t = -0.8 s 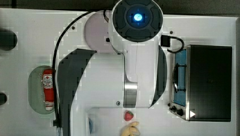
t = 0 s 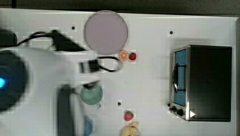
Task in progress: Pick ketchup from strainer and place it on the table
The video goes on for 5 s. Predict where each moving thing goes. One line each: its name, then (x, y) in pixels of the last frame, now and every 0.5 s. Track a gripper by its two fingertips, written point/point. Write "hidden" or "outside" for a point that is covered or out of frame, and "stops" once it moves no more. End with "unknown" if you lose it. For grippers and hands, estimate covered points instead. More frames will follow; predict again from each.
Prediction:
red ketchup bottle: hidden (49, 89) (49, 89) (49, 89) (49, 89) (48, 89) (45, 91) hidden hidden hidden (133, 79)
gripper: (89, 77)/(66, 62) (51, 90)/(29, 84) (37, 91)/(16, 91) (43, 92)/(24, 93) (54, 92)/(37, 92) (59, 89)/(43, 88) (51, 91)/(40, 91) (44, 88)/(31, 86) (54, 73)/(41, 69) (108, 68)/(98, 60) (137, 76)/(130, 67)

